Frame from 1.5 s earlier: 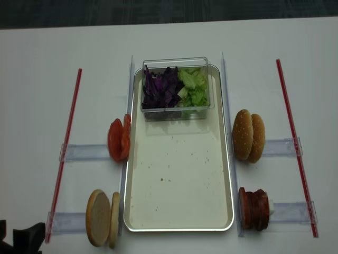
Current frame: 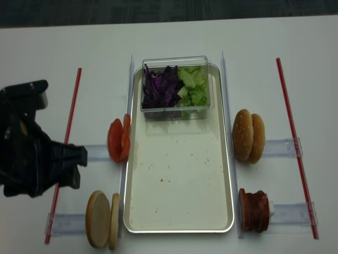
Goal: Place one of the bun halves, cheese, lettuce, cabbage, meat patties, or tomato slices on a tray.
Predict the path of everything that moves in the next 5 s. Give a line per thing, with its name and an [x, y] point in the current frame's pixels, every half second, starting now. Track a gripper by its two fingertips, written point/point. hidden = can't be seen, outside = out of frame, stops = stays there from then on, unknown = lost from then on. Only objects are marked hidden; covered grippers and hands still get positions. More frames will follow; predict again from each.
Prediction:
black robot gripper: [77, 188]/[38, 194] [104, 200]/[66, 203] [126, 209]/[89, 210] [134, 212]/[99, 211] [134, 213]/[100, 213] [132, 215]/[100, 214] [130, 217]/[99, 216] [125, 219]/[104, 217] [121, 218]/[109, 217] [118, 218]/[111, 217] [118, 216]/[112, 216]

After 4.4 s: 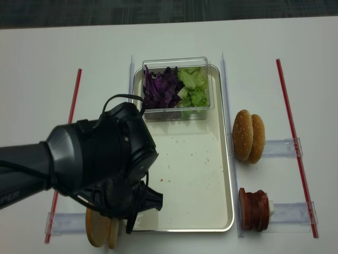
thin plain bun half: [115, 220] [115, 220] [117, 208] [127, 188] [144, 176] [175, 172] [190, 176] [194, 177] [193, 172] [193, 177] [193, 188]
black robot gripper: [118, 218]/[111, 217] [118, 217]/[111, 217] [120, 205]/[114, 205] [131, 184]/[124, 184] [147, 172]/[141, 172] [178, 168]/[171, 170] [191, 173]/[185, 174] [193, 173]/[187, 175] [191, 168]/[186, 171] [190, 174]/[185, 176] [189, 184]/[184, 187]

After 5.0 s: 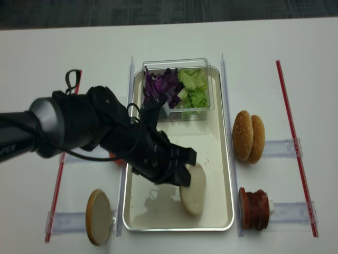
thin plain bun half: [193, 188] [187, 189] [182, 189] [180, 188] [180, 187] [183, 190] stops
black robot gripper: [189, 185]/[184, 188] [182, 186]/[178, 188] [176, 186]/[173, 189] [174, 185]/[171, 188] [174, 183]/[165, 187] [167, 181]/[155, 183] [157, 169]/[143, 170] [147, 150]/[132, 149] [115, 137]/[95, 133] [72, 131]/[49, 132] [55, 132]/[31, 135]

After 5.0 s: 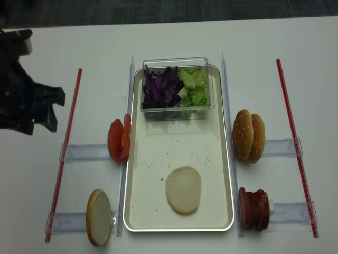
black robot gripper: [55, 132]/[31, 135] [52, 146]/[28, 149] [47, 168]/[30, 171] [45, 197]/[32, 205] [45, 211]/[31, 220] [42, 212]/[32, 202] [39, 214]/[33, 185] [37, 219]/[31, 184] [35, 225]/[28, 187] [33, 233]/[27, 191] [32, 244]/[27, 202]

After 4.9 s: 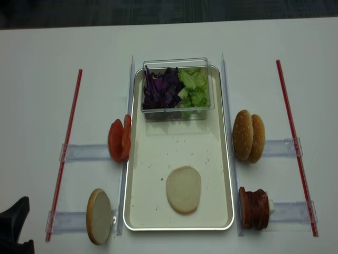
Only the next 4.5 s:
black robot gripper: [32, 240]/[27, 197] [30, 253]/[25, 216] [24, 225]/[22, 223] stops

